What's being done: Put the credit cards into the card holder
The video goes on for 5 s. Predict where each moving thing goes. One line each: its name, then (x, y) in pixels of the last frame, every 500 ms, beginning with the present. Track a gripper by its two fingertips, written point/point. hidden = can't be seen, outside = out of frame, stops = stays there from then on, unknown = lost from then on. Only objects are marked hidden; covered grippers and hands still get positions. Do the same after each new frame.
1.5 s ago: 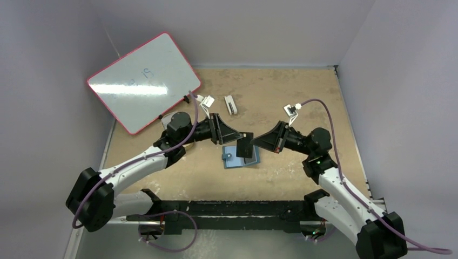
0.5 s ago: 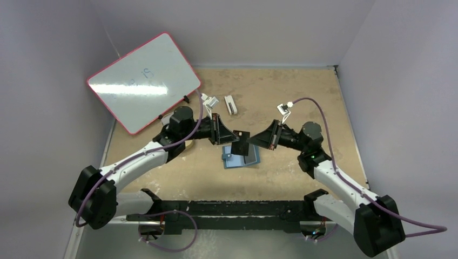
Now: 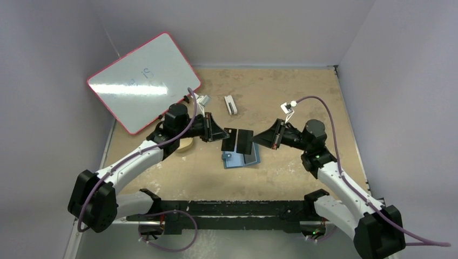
black credit card: (245, 142) (245, 145) (246, 149) (246, 152) (246, 154) (244, 152) (245, 152) (244, 152) stops
black credit card: (229, 140) (226, 147) (224, 154) (221, 161) (221, 161) stops
robot's left gripper: (229, 135)/(229, 135) (222, 148)/(222, 148) (221, 157)/(221, 157) (220, 157)/(220, 156) (219, 156)/(220, 156) (220, 156)/(220, 155) (220, 154)/(221, 154) (221, 154)/(222, 154) (227, 155)/(228, 155) (222, 153)/(222, 153) (218, 152)/(218, 152)
robot's right gripper: (250, 138)/(250, 138) (251, 144)/(251, 144) (251, 147)/(251, 147) (250, 147)/(250, 147) (249, 151)/(249, 151) (247, 148)/(247, 148) (250, 149)/(250, 149) (246, 149)/(246, 149) (244, 148)/(247, 148) (247, 144)/(250, 145) (244, 148)/(247, 148)

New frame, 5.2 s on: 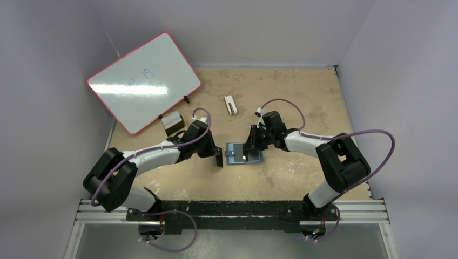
black credit card: (219, 157) (222, 156) (222, 156) (218, 152) (212, 148) stops
robot's left gripper: (218, 153)/(219, 153) (221, 152)/(222, 152) (222, 152)/(223, 152) (222, 150)/(222, 150) (210, 141)/(210, 141) stops
robot's right gripper: (243, 148)/(245, 148) (242, 149)/(244, 149) (240, 150)/(243, 150) (241, 148)/(248, 148) (232, 154)/(248, 153) (232, 157)/(248, 155) (232, 157)/(247, 155) (230, 156)/(246, 155) (233, 159)/(249, 157) stops

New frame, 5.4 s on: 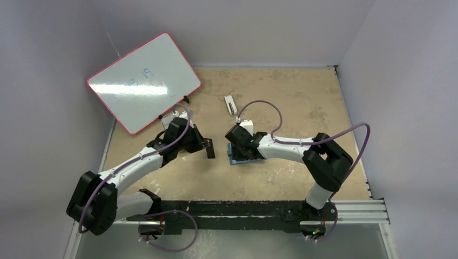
black credit card: (210, 148) (212, 148) (218, 148) (219, 147) (221, 146) (219, 146) (214, 145) stops
robot's left gripper: (209, 144)/(209, 144) (209, 144)/(210, 144) (218, 145)/(218, 144) (221, 140)/(221, 140) (224, 138)/(224, 138) (216, 144)/(216, 144) (210, 142)/(210, 141) stops
robot's right gripper: (237, 155)/(247, 154) (240, 155)/(249, 155) (237, 154)/(245, 155) (236, 154)/(244, 155) (237, 153)/(242, 154) (231, 149)/(242, 149) (227, 156)/(241, 154) (231, 157)/(243, 155) (234, 157)/(246, 154) stops

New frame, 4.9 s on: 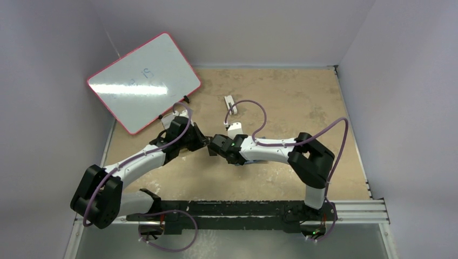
blue card holder: (249, 152) (250, 151) (251, 150) (253, 150) hidden hidden (254, 149) (254, 149) (257, 149) (262, 147) hidden
robot's right gripper: (237, 156)/(247, 154) (237, 156)/(245, 155) (239, 157)/(245, 156) (243, 158)/(245, 157) (242, 154)/(242, 154) (237, 154)/(237, 154) (240, 158)/(248, 156) (243, 156)/(249, 155) (245, 157)/(249, 156) (254, 156)/(254, 156) (248, 151)/(248, 151)

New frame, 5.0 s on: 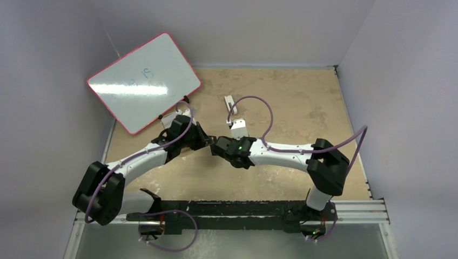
black credit card: (214, 145) (228, 142) (235, 142) (239, 144) (242, 144) (246, 142) stops
robot's left gripper: (213, 142)/(213, 142) (223, 137)/(223, 137) (242, 139)/(242, 139) (241, 142)/(242, 142) (241, 141)/(242, 140) (246, 139)/(246, 139) stops
robot's right gripper: (246, 150)/(246, 150) (252, 148)/(252, 148) (257, 147)/(257, 147) (262, 147)/(268, 149) (263, 147)/(269, 149) (261, 152)/(265, 153) (261, 153)/(264, 154) (260, 153)/(264, 154) (260, 153)/(264, 154) stops

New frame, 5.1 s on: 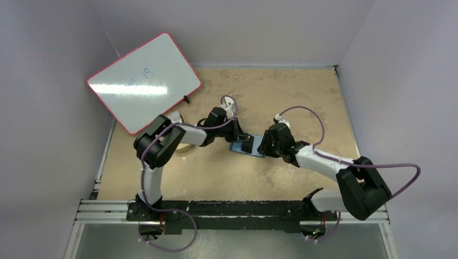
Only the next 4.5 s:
blue card holder: (248, 145) (248, 145) (248, 145) (240, 144) stops
black credit card: (248, 144) (248, 144) (249, 144) (242, 144) (239, 143) (238, 142) (240, 141) (239, 142) (239, 142) (243, 141)
robot's left gripper: (248, 140)/(248, 140) (249, 140)/(249, 140) (249, 140)/(250, 140) (241, 140)/(245, 138) (235, 137)/(240, 135) stops
robot's right gripper: (259, 149)/(265, 150) (263, 145)/(267, 147) (261, 144)/(264, 145) (258, 146)/(261, 147) (257, 147)/(260, 147) (253, 144)/(257, 145) (238, 144)/(251, 144) (233, 145)/(248, 145) (240, 145)/(250, 145) (245, 145)/(252, 146)

